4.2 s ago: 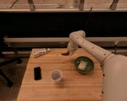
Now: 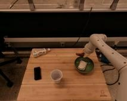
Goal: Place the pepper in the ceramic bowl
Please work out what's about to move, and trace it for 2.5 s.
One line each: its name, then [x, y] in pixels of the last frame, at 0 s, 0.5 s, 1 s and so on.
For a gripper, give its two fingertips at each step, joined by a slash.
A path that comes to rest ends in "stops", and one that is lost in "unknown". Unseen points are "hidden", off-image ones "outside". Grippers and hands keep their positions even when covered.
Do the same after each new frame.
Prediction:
dark red pepper: [81, 54] [81, 54] [81, 54] [82, 54] [83, 55] [84, 58]
robot's right gripper: [83, 56]/[83, 55] [84, 56]/[83, 55] [84, 56]/[83, 55] [85, 57]/[84, 54] [88, 61]/[84, 52] [90, 63]/[84, 52]

